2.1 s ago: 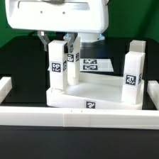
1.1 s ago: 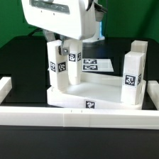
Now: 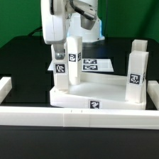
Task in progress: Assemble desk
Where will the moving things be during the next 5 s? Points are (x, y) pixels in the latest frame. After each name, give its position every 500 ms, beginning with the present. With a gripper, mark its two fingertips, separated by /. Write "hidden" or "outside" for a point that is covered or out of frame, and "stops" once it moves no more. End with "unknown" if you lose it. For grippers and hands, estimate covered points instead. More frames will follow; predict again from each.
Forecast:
gripper: (61, 50)/(60, 57) (58, 49)/(67, 58) (52, 49)/(71, 57) (49, 51)/(76, 55) (45, 52)/(76, 54) (50, 53)/(69, 53) (53, 53)/(66, 53) (54, 52)/(66, 54) (55, 52)/(63, 56) (57, 52)/(60, 56) (59, 52)/(60, 58)

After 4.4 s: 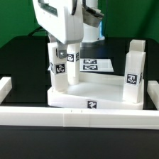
white desk top with three attached legs: (98, 84) (98, 84) (98, 84) (98, 84) (98, 84) (98, 84) (97, 84) (94, 84) (95, 84) (97, 85) (97, 85)
gripper: (56, 52)/(61, 56) (59, 52)/(60, 57) (55, 50)/(63, 59) (47, 51)/(67, 58) (44, 52)/(70, 57) (41, 54)/(71, 56) (46, 54)/(64, 55) (49, 54)/(62, 56) (49, 54)/(60, 57) (49, 54)/(55, 57) (52, 54)/(53, 58)

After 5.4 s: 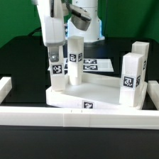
white desk leg: (57, 68) (57, 68) (57, 68) (57, 68) (55, 68) (54, 68) (53, 68) stops
white desk top with three attached legs: (98, 85) (98, 85) (98, 85) (98, 85) (95, 85) (92, 85) (91, 85) (92, 85) (92, 85) (93, 85) (94, 86)
gripper: (52, 53)/(54, 59) (47, 52)/(59, 60) (45, 54)/(67, 59) (44, 55)/(71, 58) (39, 57)/(70, 57) (40, 57)/(65, 56) (46, 56)/(60, 57) (47, 56)/(59, 58) (49, 55)/(58, 59) (50, 56)/(52, 59) (53, 56)/(51, 60)

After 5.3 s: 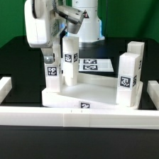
white desk leg: (53, 69) (53, 69) (53, 69) (53, 69) (53, 69) (53, 69) (51, 69) (50, 69) (50, 69) (51, 70) (52, 70)
white desk top with three attached legs: (94, 86) (94, 86) (94, 86) (94, 86) (94, 86) (94, 86) (90, 86) (89, 86) (89, 86) (91, 86) (92, 86)
gripper: (55, 55)/(51, 61) (52, 53)/(56, 62) (46, 54)/(62, 61) (41, 56)/(66, 61) (38, 57)/(67, 59) (35, 58)/(65, 58) (43, 58)/(57, 58) (44, 58)/(57, 59) (44, 58)/(55, 60) (48, 58)/(53, 61) (51, 58)/(52, 62)

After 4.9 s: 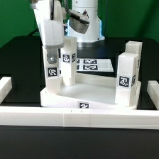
gripper: (50, 58)/(52, 62) (53, 58)/(50, 62) (53, 56)/(51, 65) (48, 56)/(56, 65) (45, 57)/(65, 64) (40, 58)/(68, 63) (37, 60)/(68, 61) (45, 60)/(59, 61) (46, 60)/(59, 61) (47, 59)/(57, 62) (51, 59)/(55, 63)

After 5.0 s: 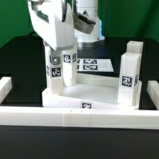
white desk top with three attached legs: (94, 86) (94, 86) (94, 86) (94, 86) (94, 86) (94, 86) (94, 86) (91, 86) (92, 86) (94, 85) (97, 84)
gripper: (51, 59)/(55, 63) (52, 59)/(53, 63) (49, 57)/(56, 65) (43, 58)/(64, 64) (36, 59)/(65, 62) (35, 60)/(66, 61) (38, 61)/(67, 61) (45, 61)/(59, 61) (45, 61)/(59, 61) (47, 60)/(59, 62) (51, 58)/(61, 61)

